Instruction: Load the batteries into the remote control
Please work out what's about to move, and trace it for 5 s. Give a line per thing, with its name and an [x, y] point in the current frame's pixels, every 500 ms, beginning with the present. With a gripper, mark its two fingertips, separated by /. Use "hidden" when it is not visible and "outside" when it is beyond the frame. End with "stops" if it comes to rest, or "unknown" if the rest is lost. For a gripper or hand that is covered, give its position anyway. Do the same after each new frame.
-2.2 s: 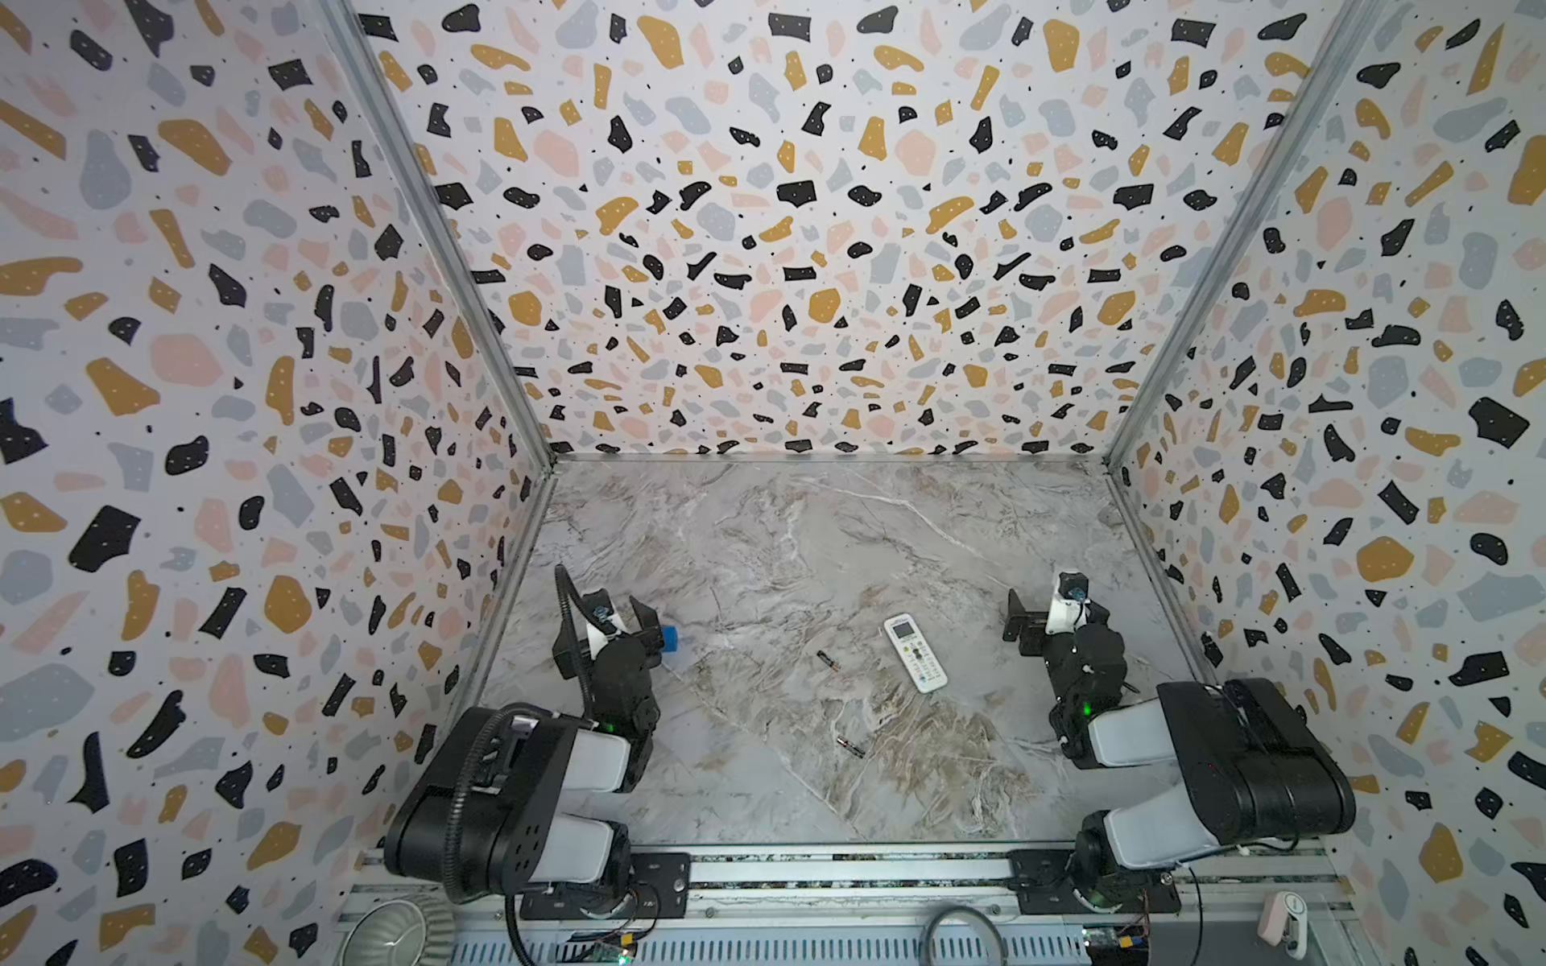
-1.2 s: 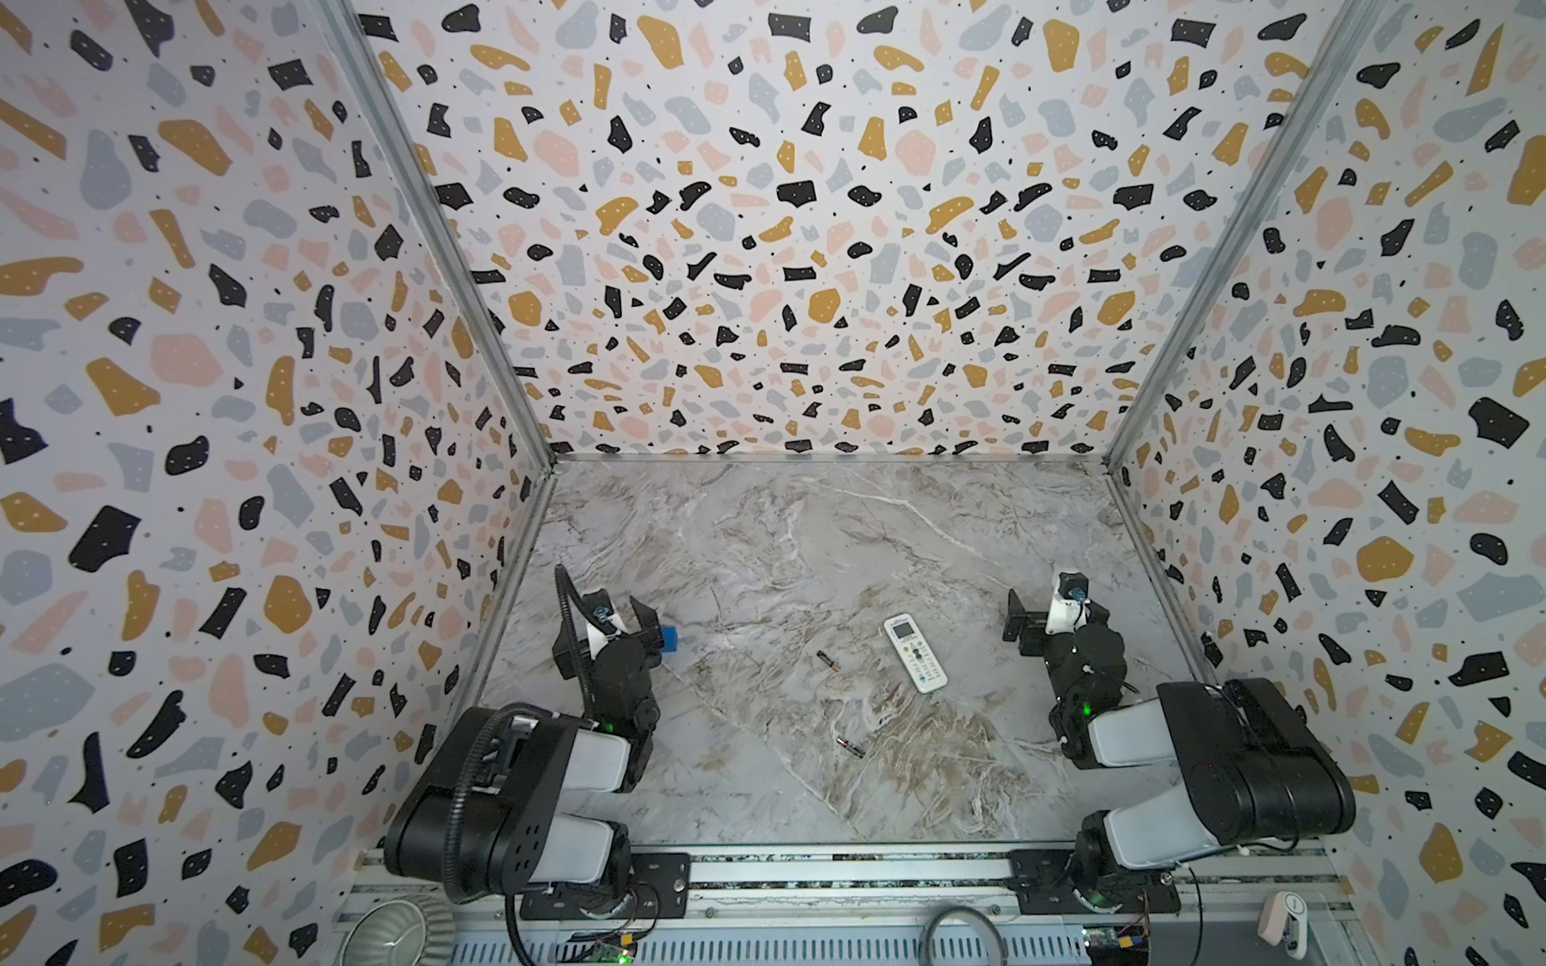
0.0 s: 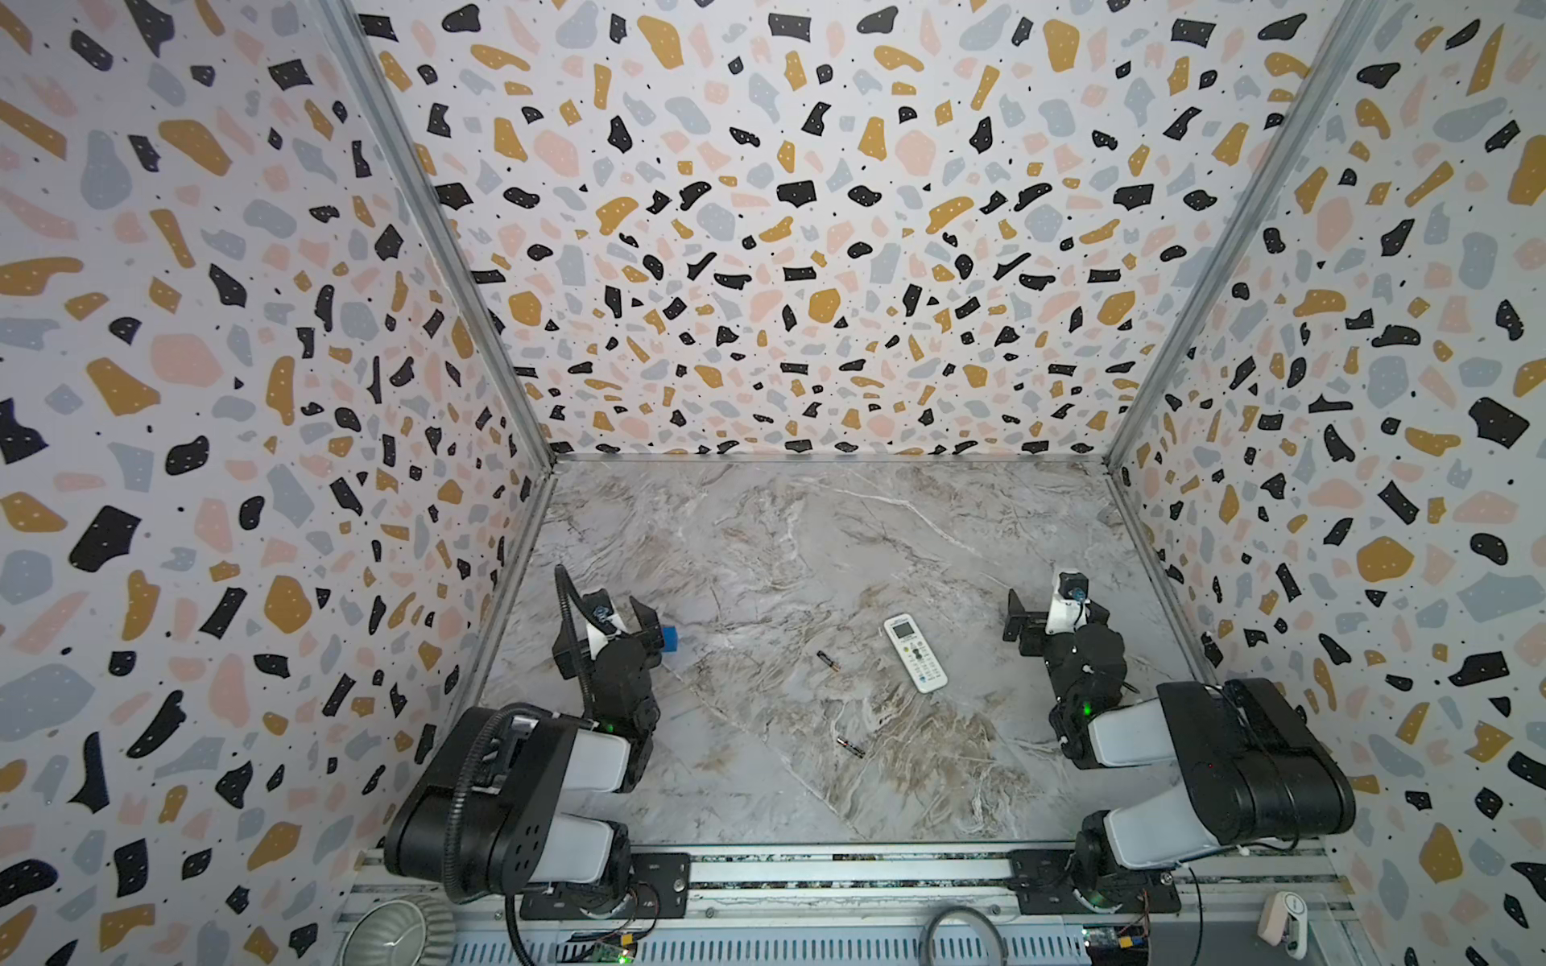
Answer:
left gripper: [572, 604]/[630, 594] [572, 604]/[630, 594] [572, 604]/[630, 594] [572, 604]/[630, 594] [571, 598]/[632, 583] [592, 582]/[658, 565] [670, 588]/[729, 582] [763, 630]/[807, 632] [790, 645]/[831, 647] stops
right gripper: [1010, 589]/[1080, 594] [1010, 589]/[1080, 594] [1010, 589]/[1080, 594] [1010, 589]/[1080, 594] [1010, 581]/[1082, 585] [1002, 574]/[1074, 577] [964, 607]/[1027, 601] [907, 653]/[960, 634] [898, 660]/[949, 643] stops

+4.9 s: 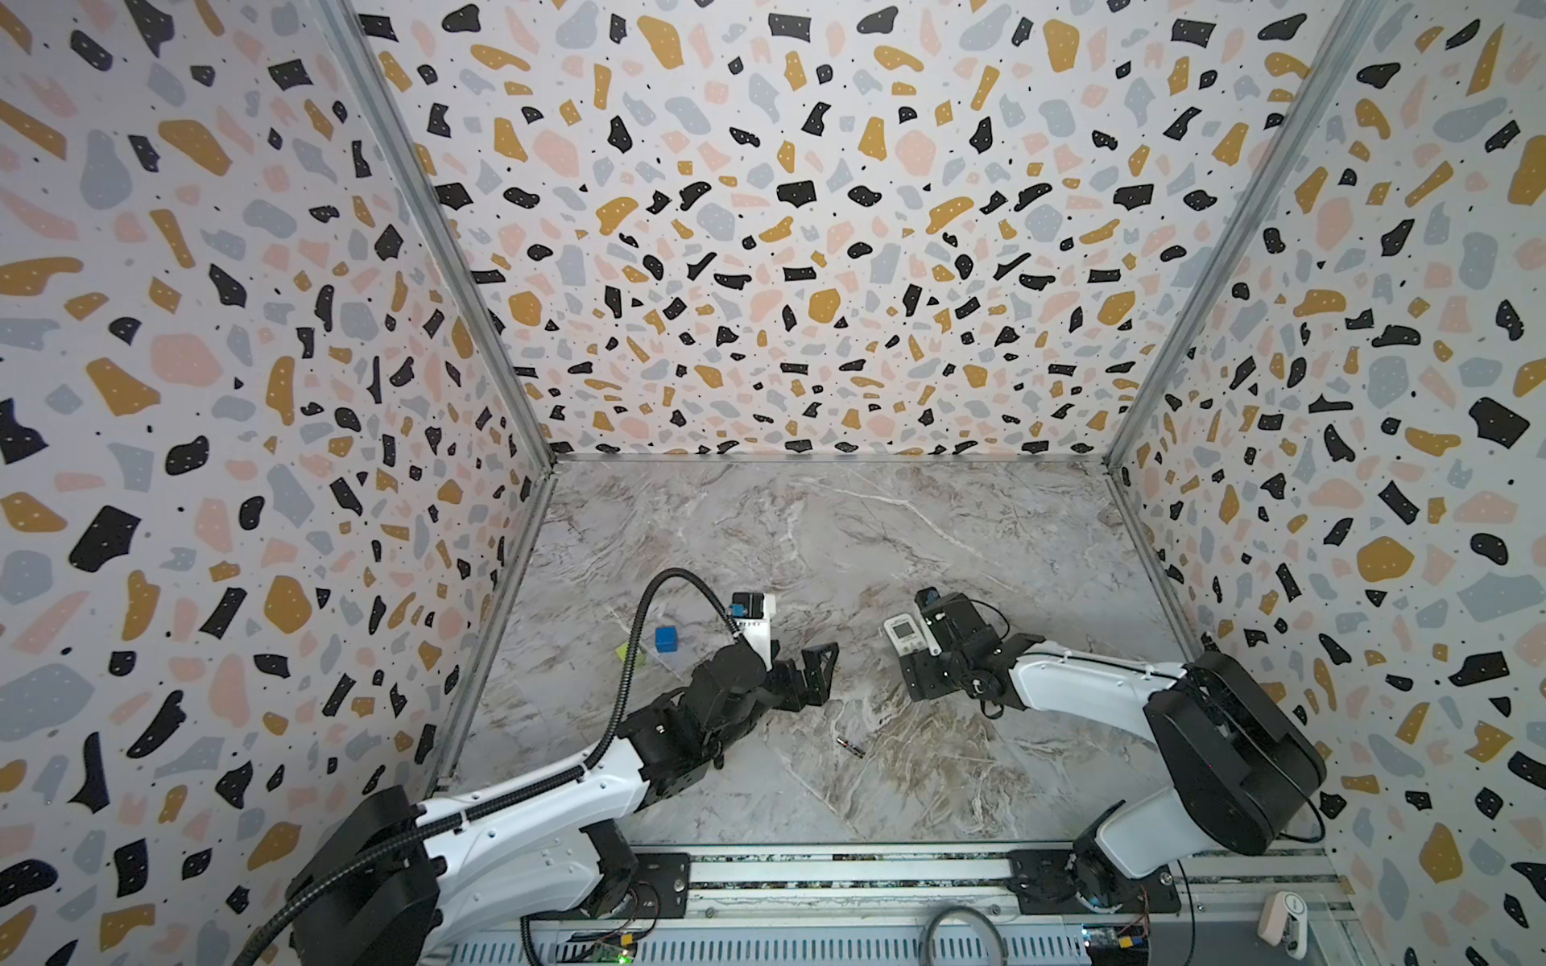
white remote control: [916, 652] [916, 652] [920, 650] [908, 638] [891, 639] [877, 647] [871, 659] [864, 668] [859, 670] [856, 661] [855, 647]
left gripper: [797, 642]/[838, 645] [797, 640]/[838, 642] [797, 640]/[838, 642] [800, 635]/[846, 638] [815, 630]/[863, 653] [836, 630]/[870, 674] [844, 631]/[882, 673] [854, 634]/[885, 668] [869, 636]/[886, 663] [866, 627]/[883, 647] [864, 613]/[876, 618]
right gripper: [899, 664]/[944, 650] [906, 664]/[937, 652] [908, 662]/[937, 652] [894, 659]/[928, 647] [881, 668]/[912, 652] [872, 683]/[896, 657] [876, 703]/[892, 666] [871, 716]/[884, 674] [866, 718]/[881, 672] [862, 699]/[880, 649] [851, 691]/[876, 641]

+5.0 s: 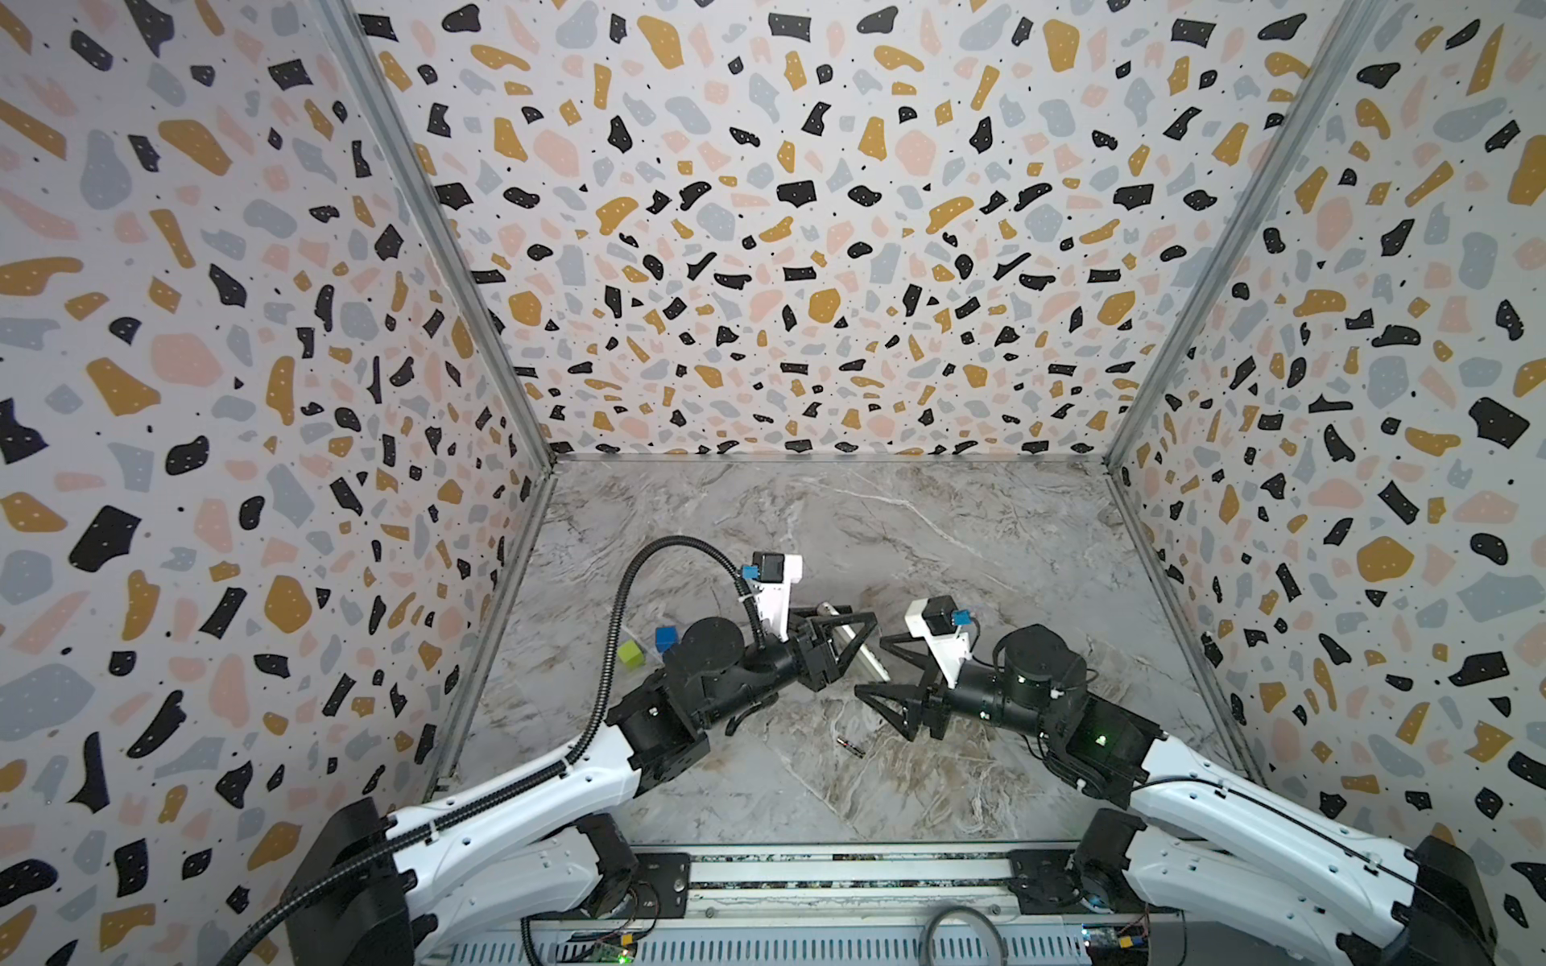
white remote control: [855, 647] [859, 647] [860, 647] [862, 646] [872, 646] [872, 658] [867, 672] [862, 677] [862, 678] [860, 675] [844, 682]
left gripper: [865, 613]/[877, 618] [860, 609]/[868, 612] [858, 608]/[865, 610] [858, 607]/[865, 610] [846, 610]/[870, 630] [834, 617]/[873, 652] [838, 626]/[874, 666] [851, 632]/[874, 664] [856, 640]/[874, 661] [859, 636]/[874, 652] [853, 645]/[861, 653]
right gripper: [853, 691]/[877, 640] [838, 684]/[868, 638] [839, 675]/[868, 632] [847, 672]/[872, 639] [859, 676]/[879, 666] [856, 694]/[874, 690] [852, 713]/[869, 708] [850, 721]/[867, 713] [850, 728]/[871, 712] [848, 735]/[881, 691] [858, 733]/[883, 679]

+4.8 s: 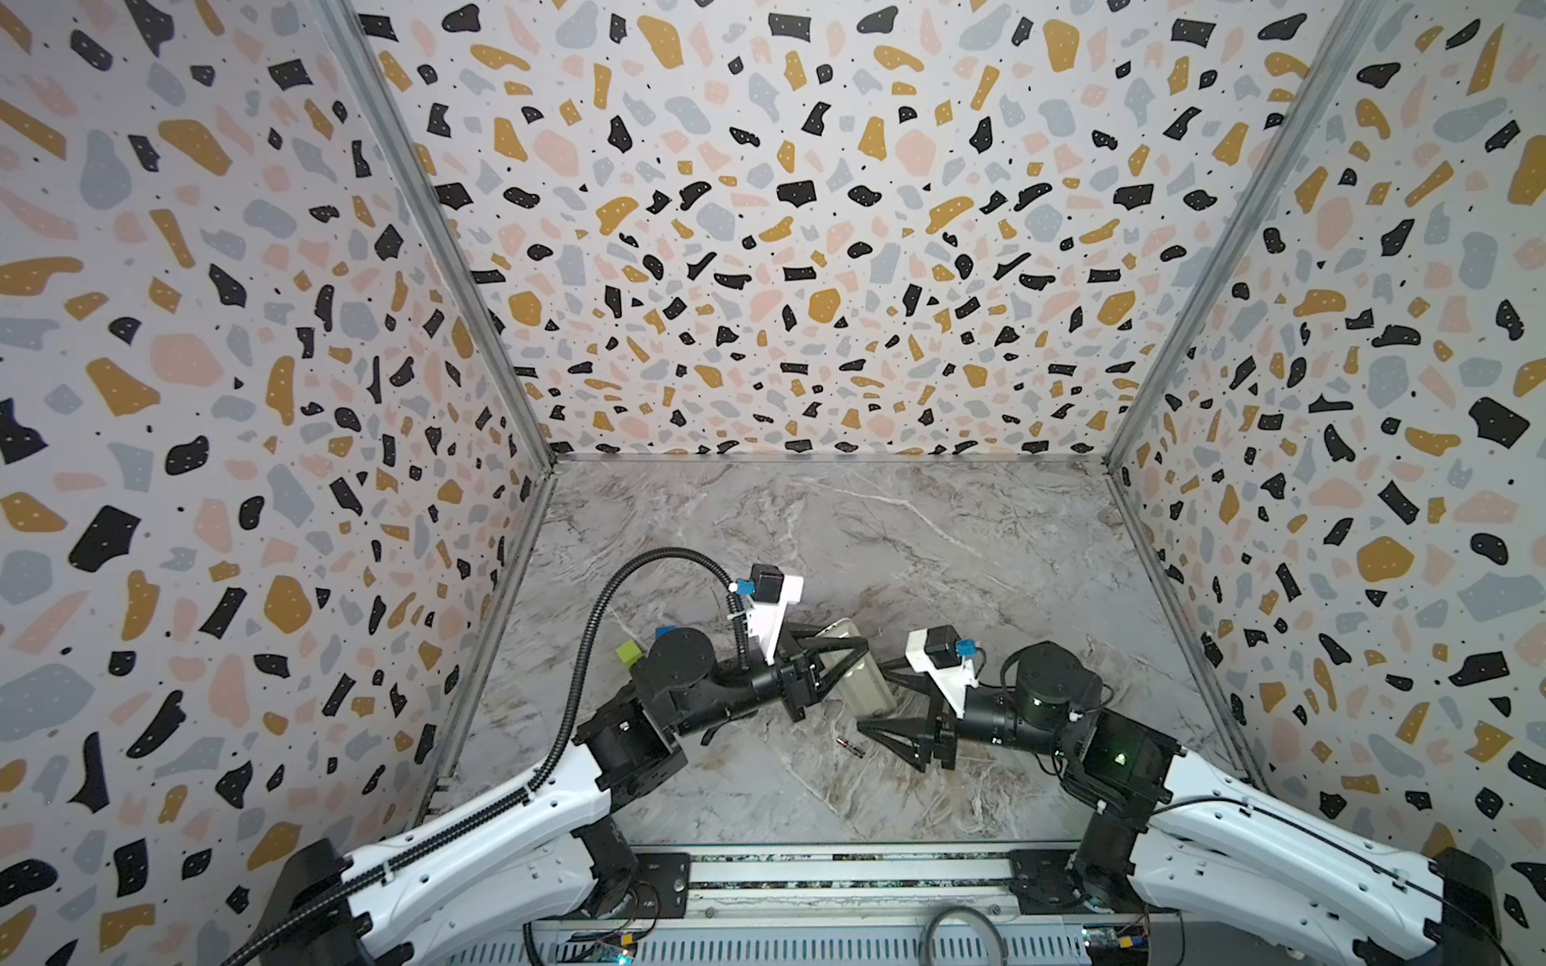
white remote control: [855, 669] [833, 697] [822, 727] [817, 745] [818, 750] [819, 751] [819, 749] [819, 744] [816, 744] [814, 761] [814, 768]
left gripper: [858, 633]/[870, 642] [847, 658]/[852, 666] [842, 681]/[847, 688] [839, 698]/[844, 704] [838, 703]/[843, 709] [837, 703]/[842, 710] [835, 699]/[839, 707] [833, 693]/[838, 700] [833, 693]/[838, 700] [833, 715]/[838, 720] [833, 719]/[838, 725]
right gripper: [855, 727]/[882, 669] [859, 740]/[882, 691] [849, 761]/[855, 729] [839, 774]/[839, 745] [831, 779]/[829, 751] [826, 779]/[825, 753] [824, 777]/[824, 752] [824, 775]/[824, 753] [824, 773]/[824, 756] [828, 756]/[828, 734] [822, 770]/[822, 754]

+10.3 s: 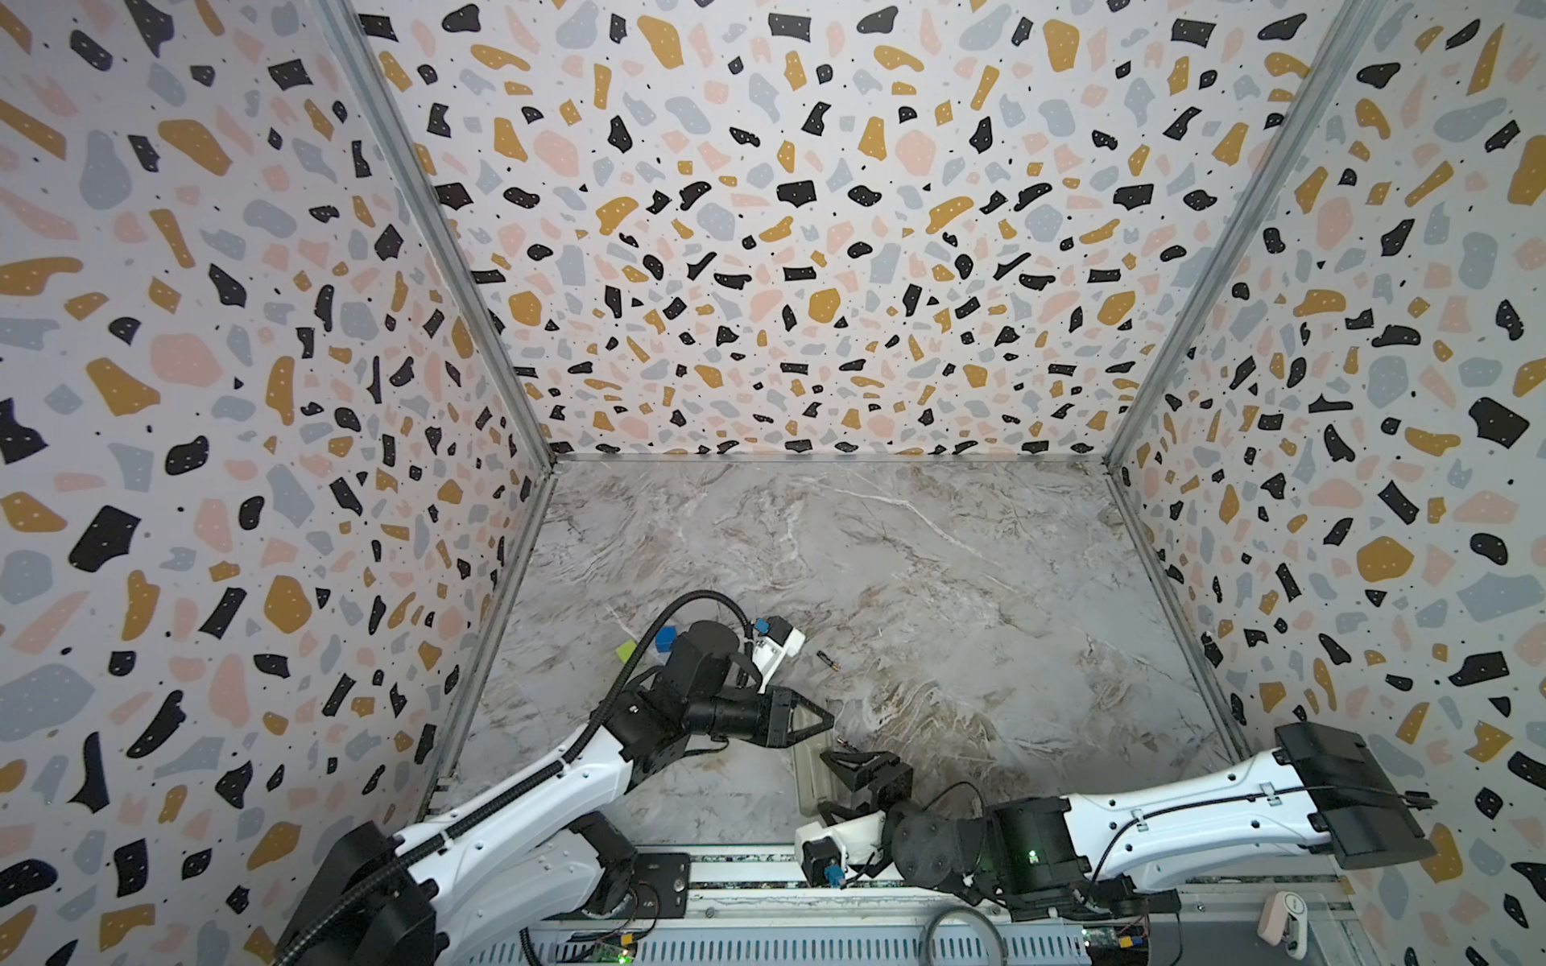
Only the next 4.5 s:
white remote control: [812, 768] [810, 752] [802, 705] [809, 696] stops
left gripper: [831, 717]/[836, 724] [827, 701]/[832, 708] [804, 656]/[812, 663] stops
right gripper: [816, 804]/[821, 753] [816, 806]/[821, 749] [840, 718]/[876, 668] [829, 729]/[865, 688] [819, 737]/[858, 708] [817, 731]/[854, 710] [816, 729]/[851, 710] stops

